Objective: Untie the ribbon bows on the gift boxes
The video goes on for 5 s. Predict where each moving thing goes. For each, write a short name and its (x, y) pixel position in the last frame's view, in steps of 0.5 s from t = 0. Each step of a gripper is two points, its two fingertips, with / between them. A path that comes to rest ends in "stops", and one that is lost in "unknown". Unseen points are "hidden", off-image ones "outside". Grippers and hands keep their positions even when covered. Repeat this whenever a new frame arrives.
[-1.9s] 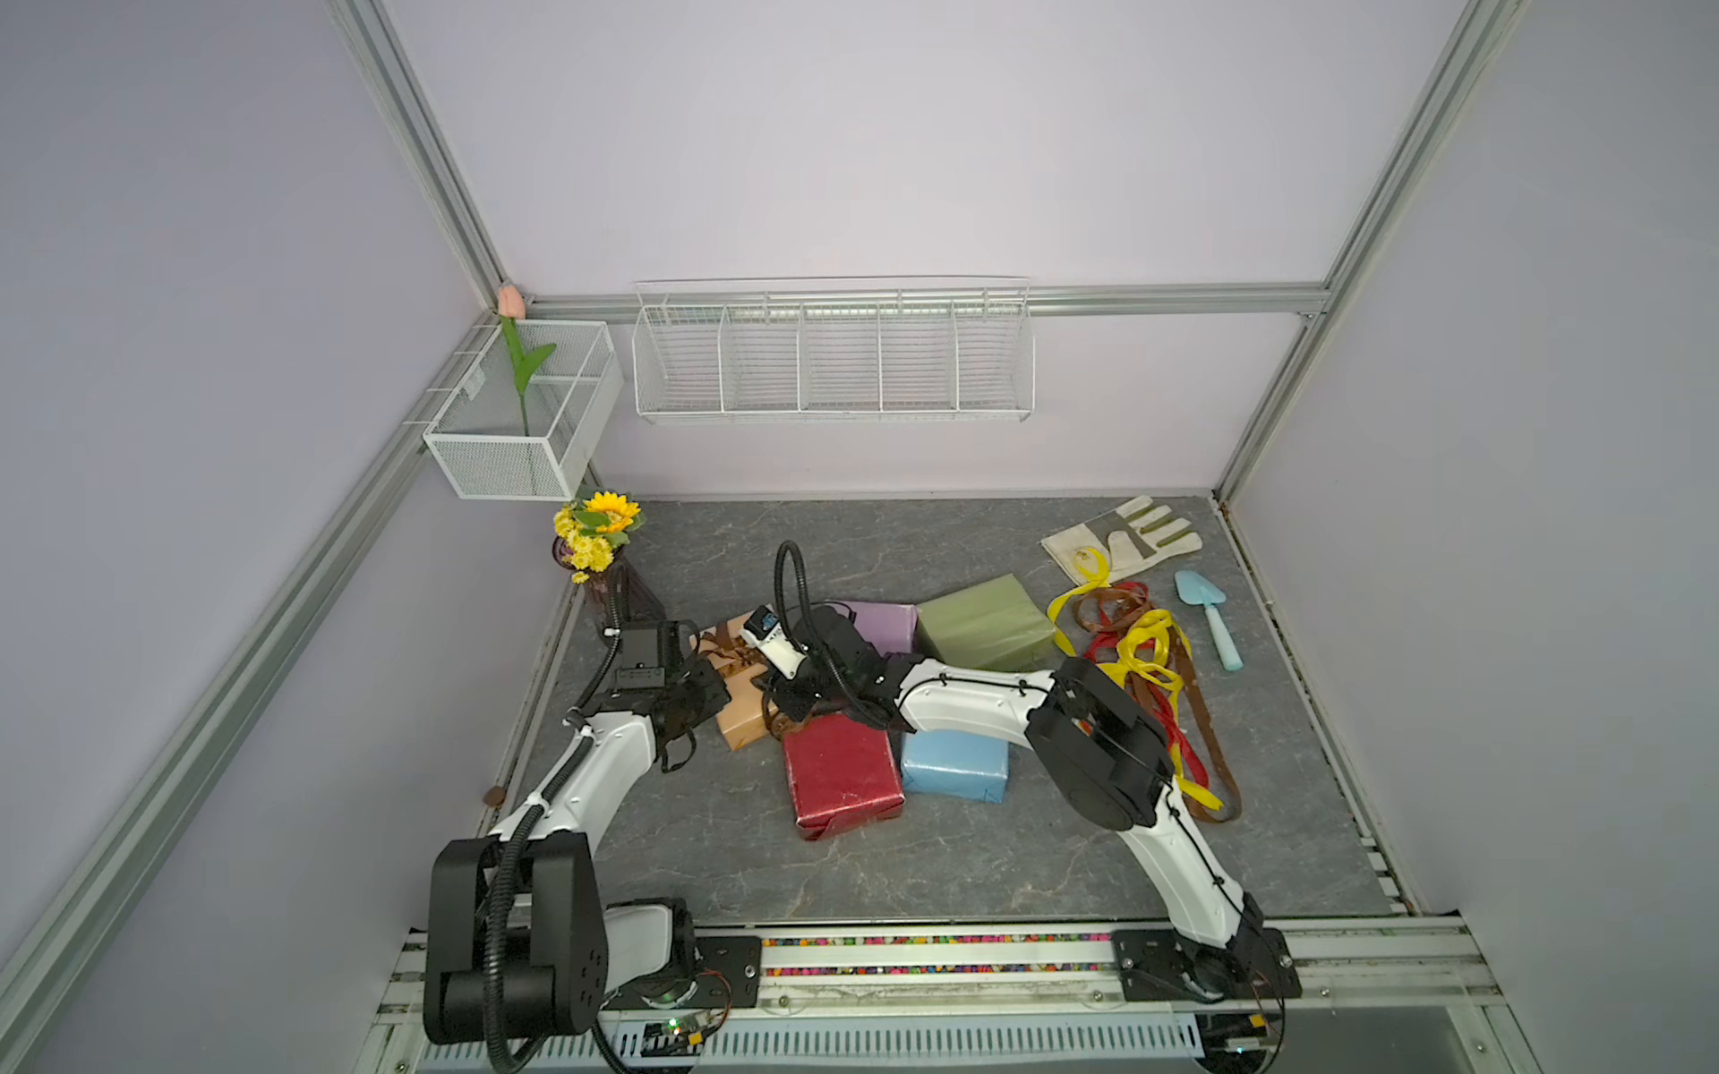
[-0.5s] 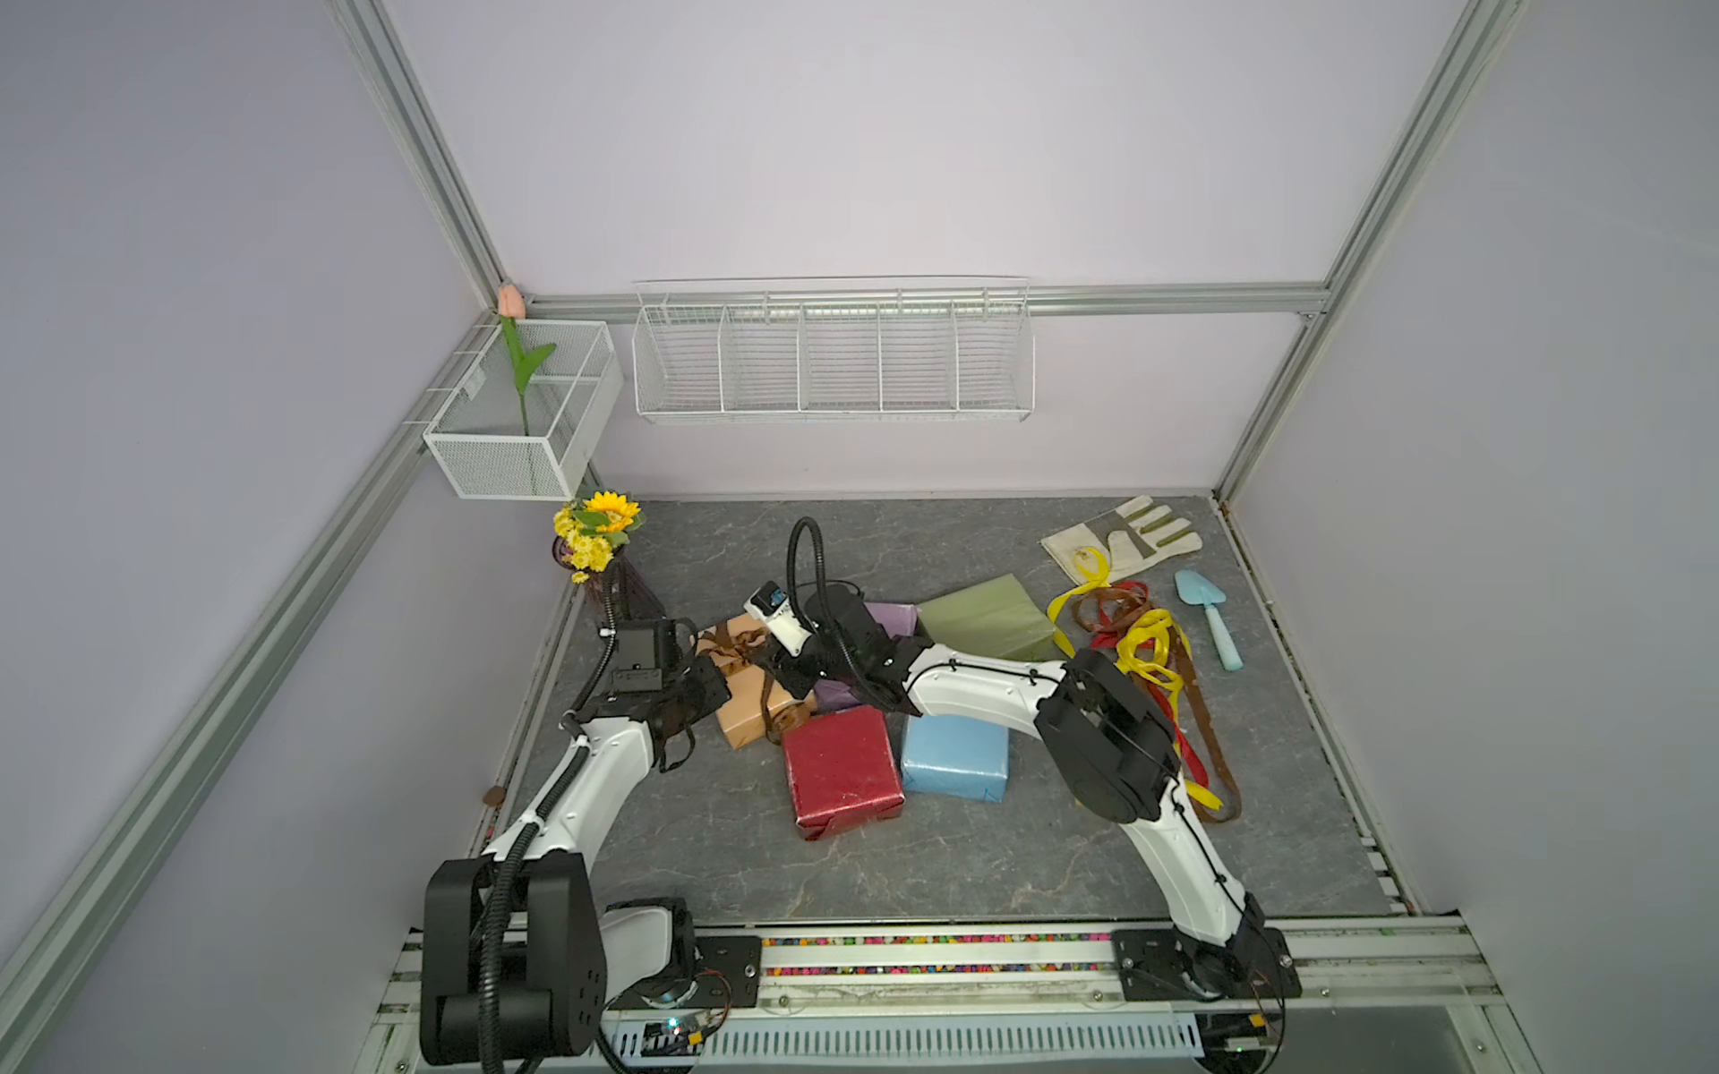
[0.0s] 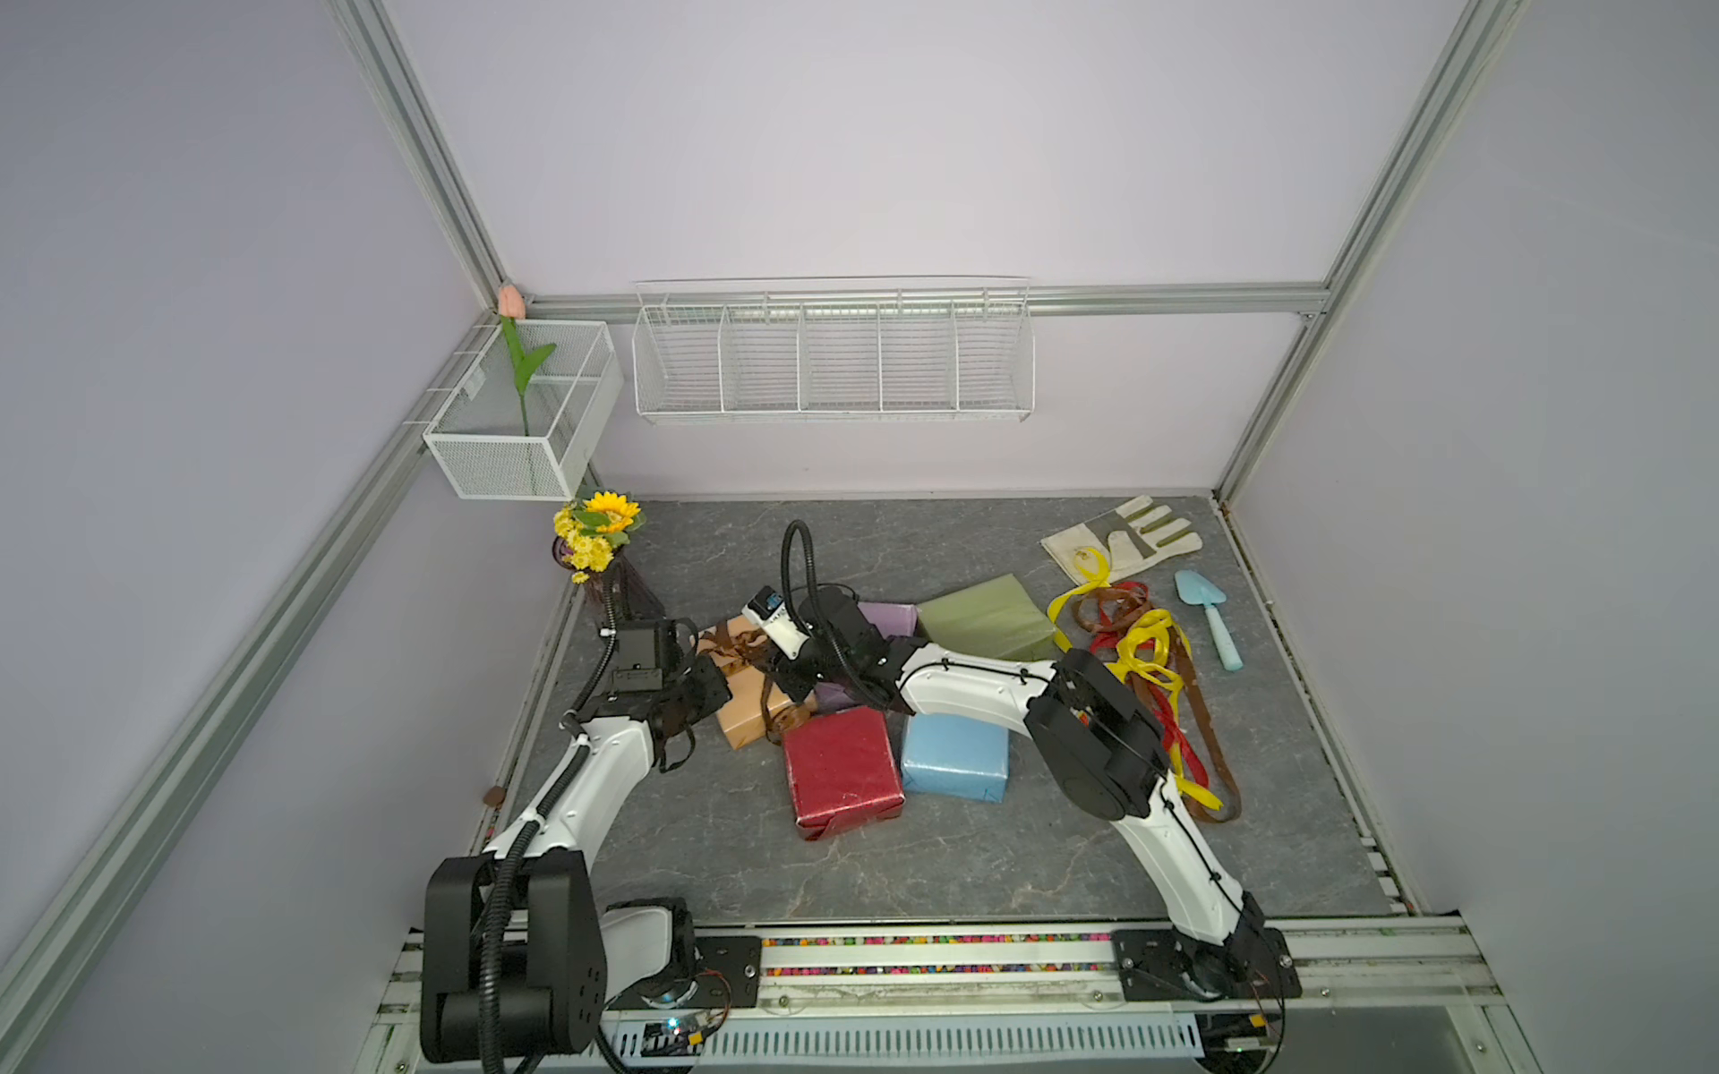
robot's left gripper: (713, 688)/(718, 685) (716, 687)/(720, 685) (717, 687)/(720, 685) (717, 687)/(721, 685) (716, 658)/(723, 654) (733, 655)/(754, 642) (750, 620)/(751, 620) (725, 594)/(758, 583) (735, 620)/(769, 626) (760, 644)/(786, 660) (754, 655)/(779, 669)
robot's right gripper: (754, 661)/(767, 646) (756, 665)/(767, 652) (764, 666)/(767, 662) (799, 650)/(801, 646) (860, 681)/(870, 669) (878, 687)/(909, 654) (883, 701)/(914, 668) (883, 708)/(914, 674) (879, 714)/(908, 679) (875, 723)/(904, 687) (883, 728)/(911, 692)

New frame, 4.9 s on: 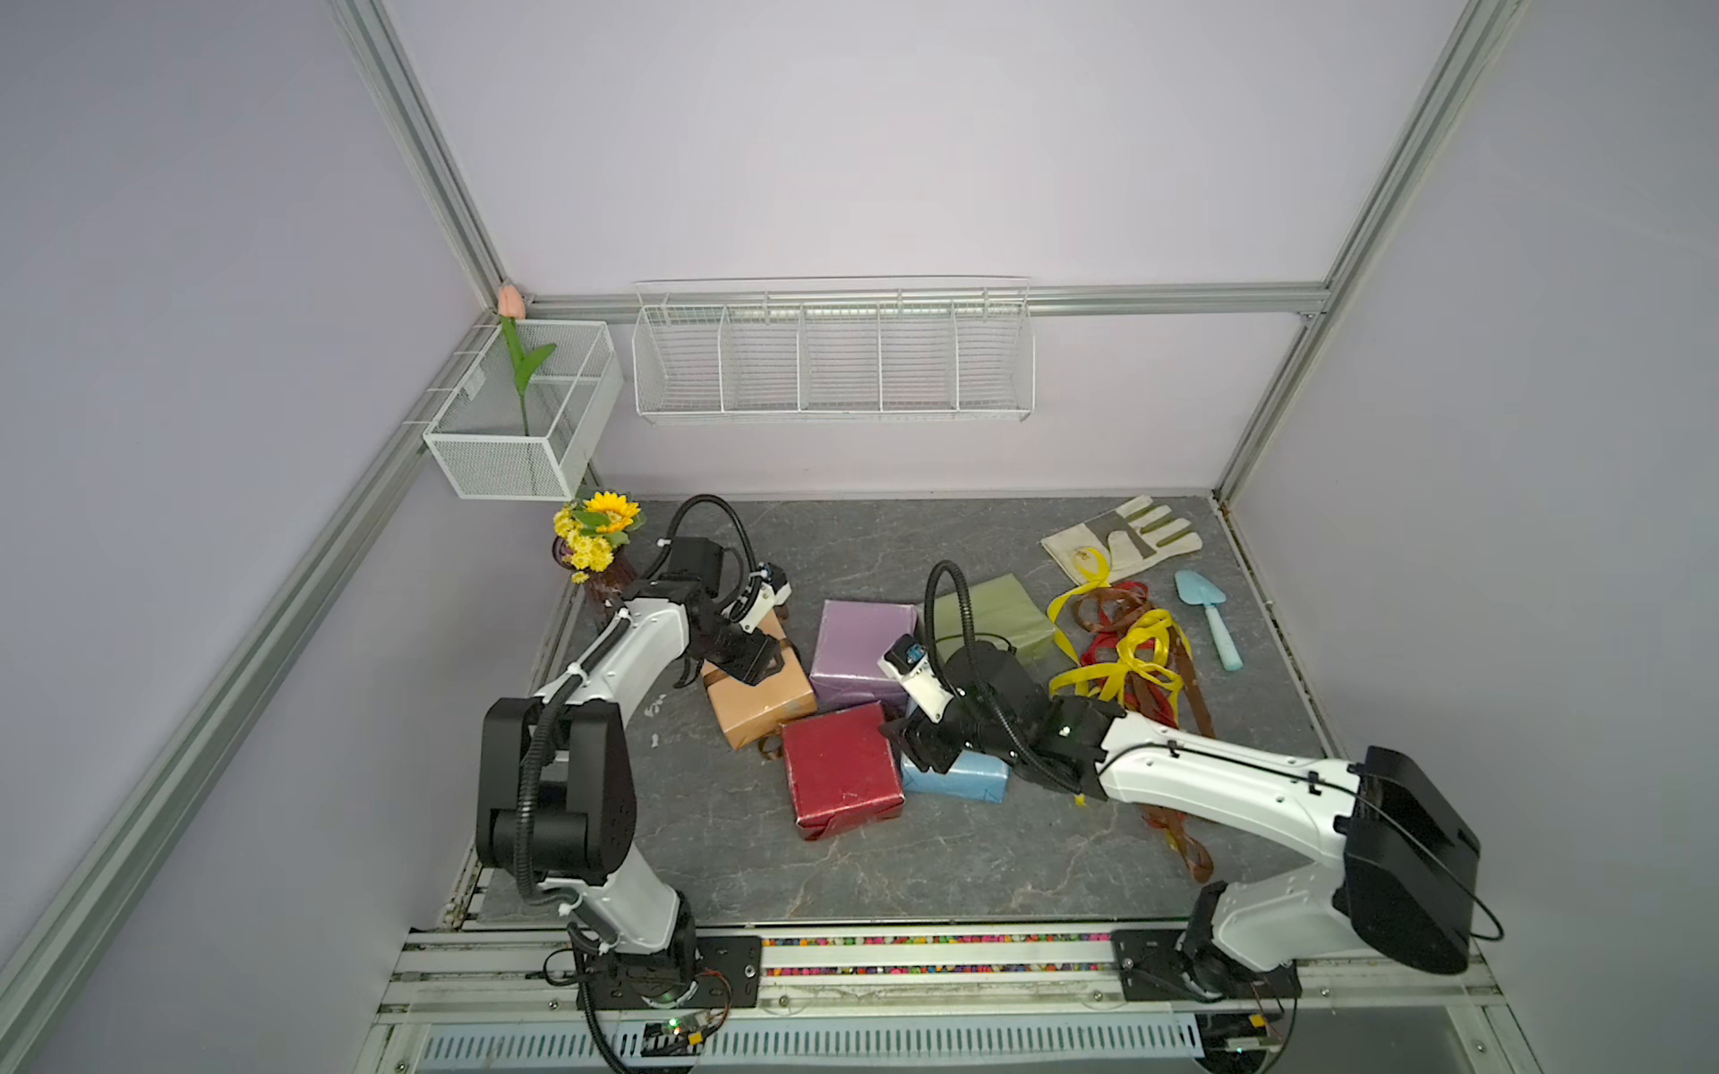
tan gift box: (755, 674) (755, 674) (755, 674) (755, 674) (757, 667) (761, 657) (761, 650) (758, 650) (751, 658) (731, 665) (708, 671)
brown ribbon: (752, 658) (752, 658) (752, 658) (752, 658) (755, 652) (761, 643) (757, 627) (744, 608) (713, 568) (691, 538) (671, 512)
robot's left gripper: (756, 652)/(781, 667) (746, 644)/(770, 658) (747, 648)/(767, 661) (756, 654)/(763, 659) (765, 641)/(765, 641) (768, 610)/(769, 610) (766, 585)/(767, 585) (740, 523)/(741, 523) (671, 449)/(672, 449) (638, 355)/(639, 355) (584, 234)/(585, 234)
robot's right gripper: (881, 729)/(910, 692) (882, 727)/(911, 691) (882, 727)/(911, 691) (885, 728)/(914, 691) (882, 729)/(912, 692) (818, 690)/(847, 659) (771, 679)/(793, 661) (757, 676)/(779, 658) stops

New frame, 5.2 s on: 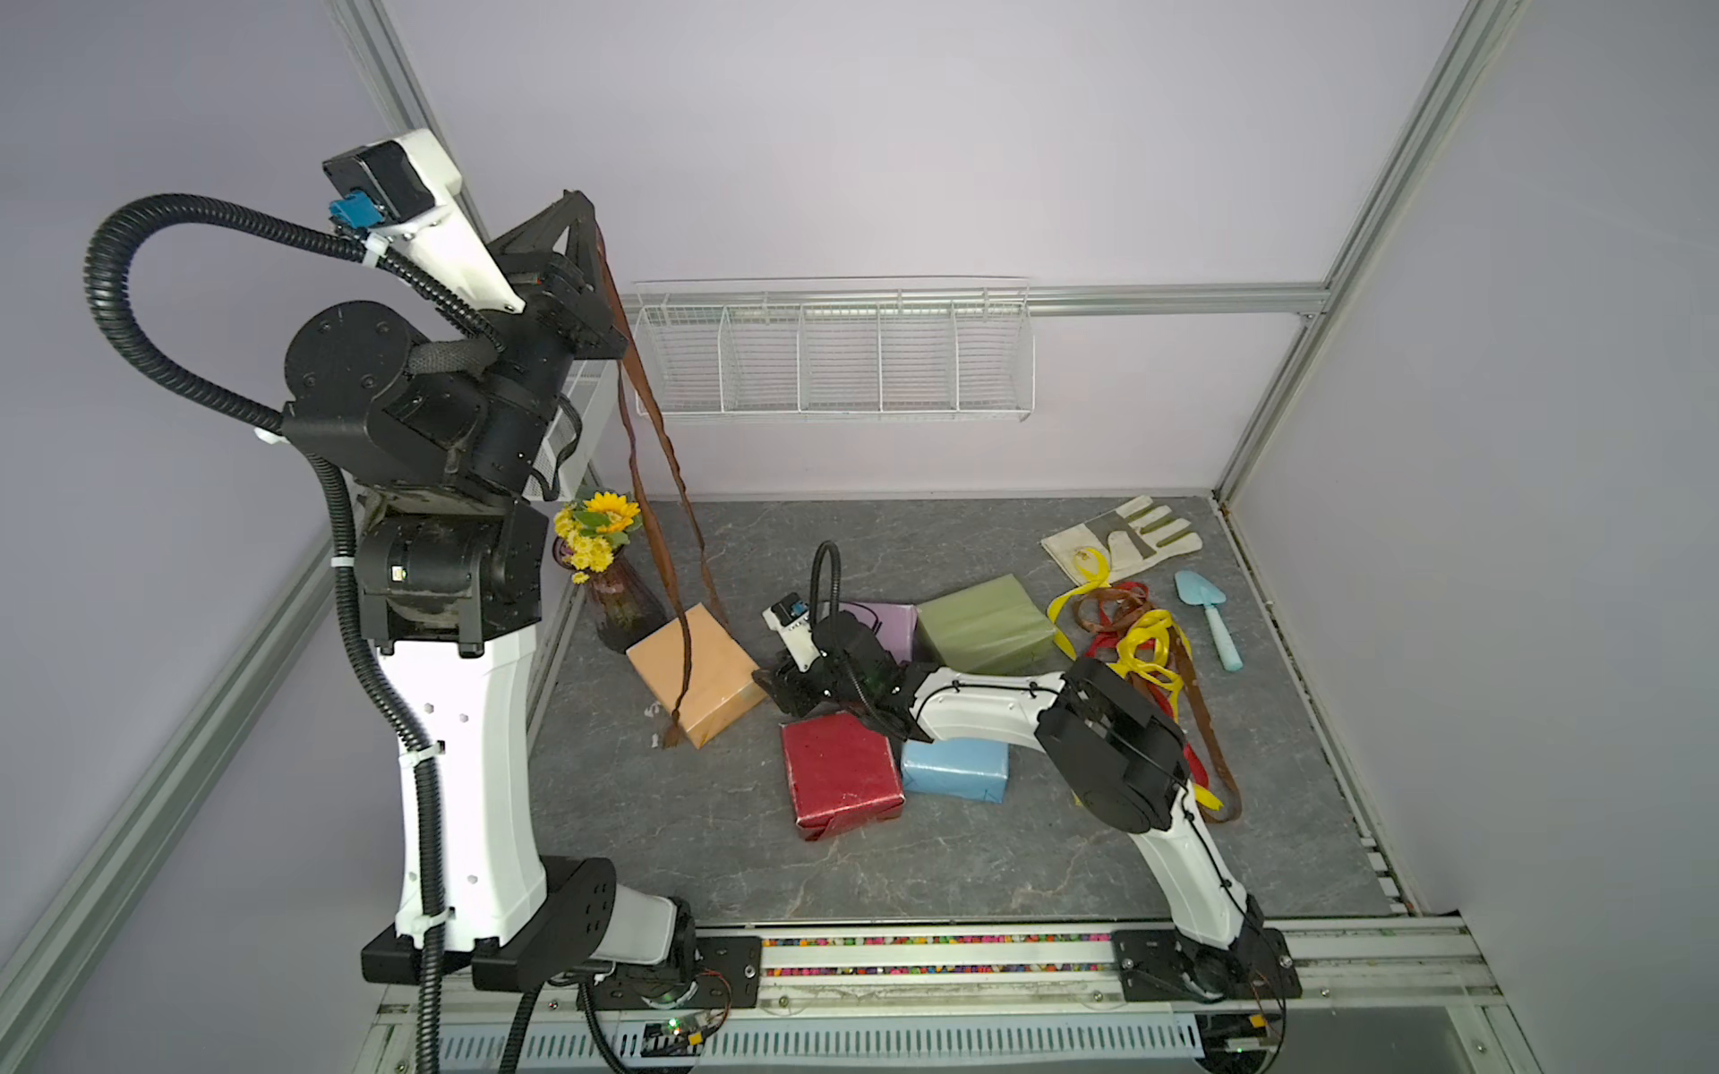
brown ribbon: (663, 502) (681, 469) (755, 535) (843, 626) (859, 644) (870, 658) (878, 653) (904, 636) (1022, 575) (1169, 553) (1176, 610)
robot's left gripper: (589, 202)/(590, 202) (587, 128)/(588, 128) (724, 288)/(725, 288) (876, 494)/(877, 495) (923, 542)/(923, 543) (938, 570)/(939, 570) (941, 576)/(941, 577) (899, 550)/(923, 570) (757, 569)/(803, 570) (725, 581)/(775, 576) (715, 588)/(765, 580)
robot's right gripper: (754, 676)/(778, 658) (769, 686)/(793, 662) (818, 649)/(852, 605) (893, 623)/(936, 566) (926, 625)/(964, 567) (909, 624)/(934, 580) (908, 609)/(910, 604) (960, 567)/(962, 565) (1148, 432)/(1152, 430) (1299, 355)/(1303, 353) (1253, 446)/(1257, 445)

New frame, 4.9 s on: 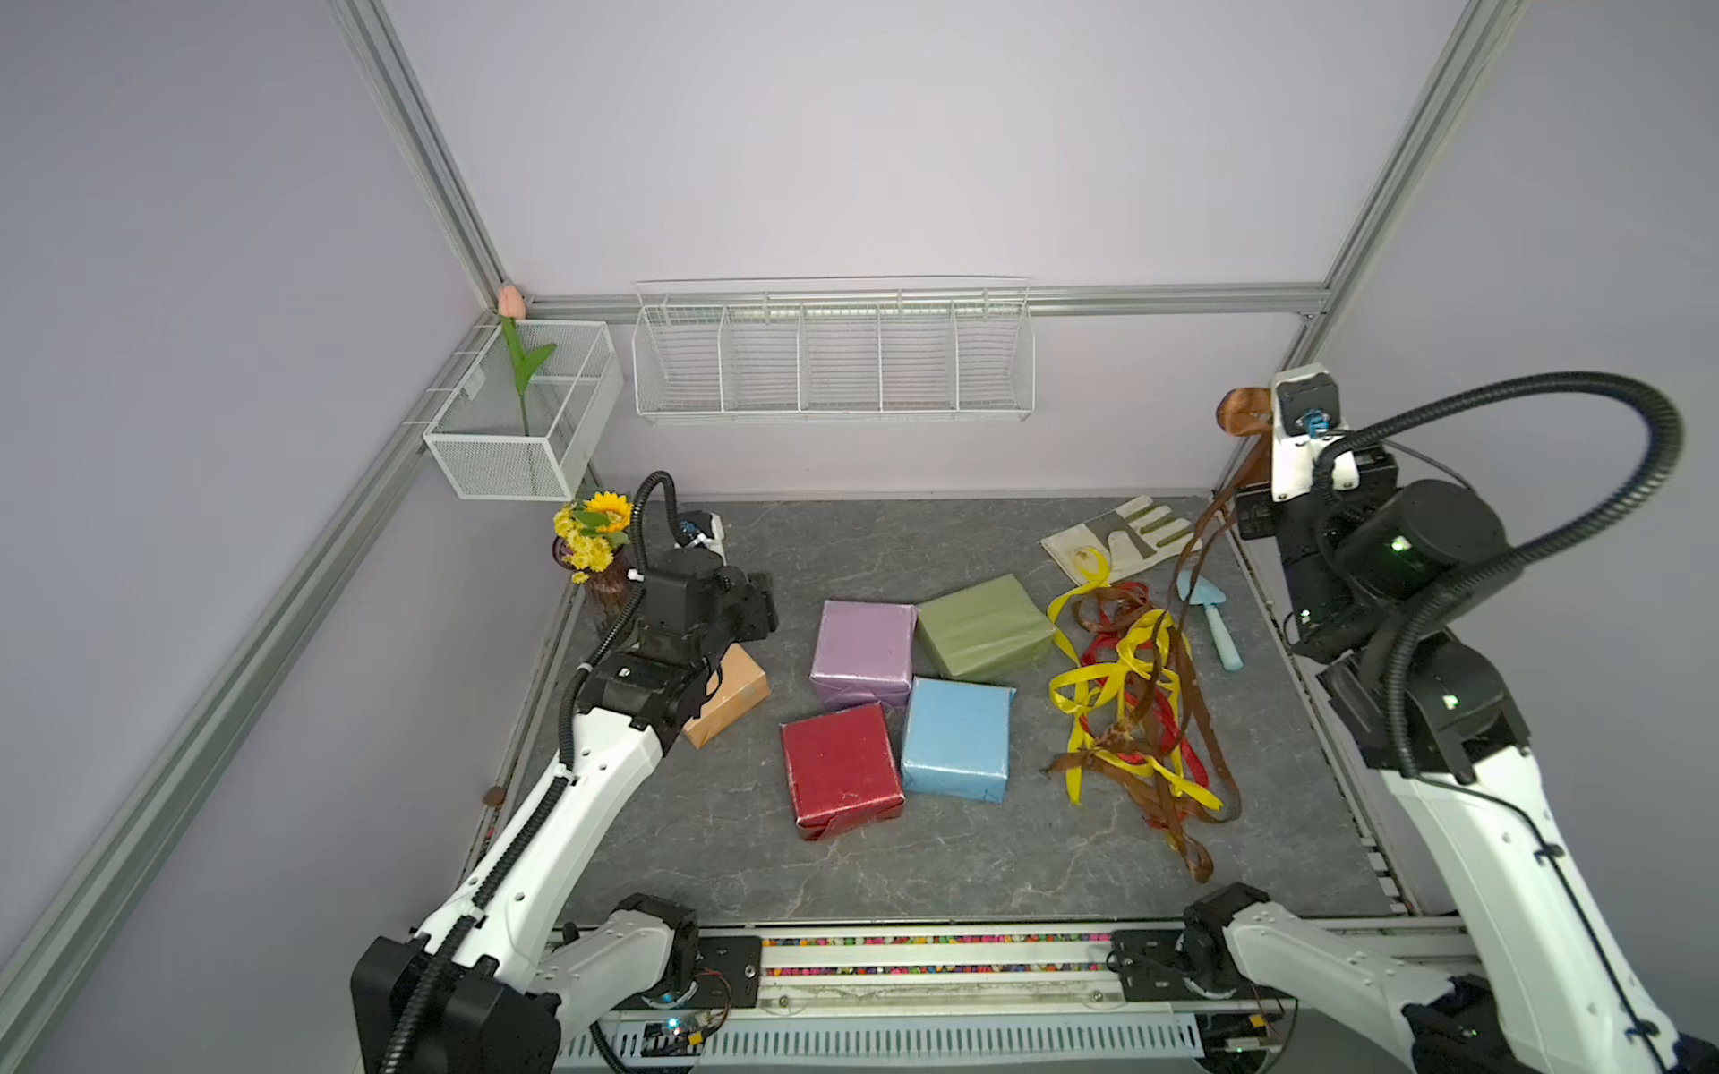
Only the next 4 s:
brown ribbon: (1185, 596) (1148, 659) (1137, 668) (1125, 677) stops
robot's left gripper: (717, 585)/(767, 578) (706, 603)/(758, 593) (707, 621)/(759, 611) (708, 627)/(763, 619) (664, 618)/(719, 608) (667, 629)/(722, 623) (664, 644)/(720, 637) stops
robot's right gripper: (1280, 411)/(1284, 410) (1166, 528)/(1168, 527) (1123, 597)/(1128, 597) (1088, 620)/(1131, 621) (1114, 610)/(1172, 614) (1118, 639)/(1170, 644) stops

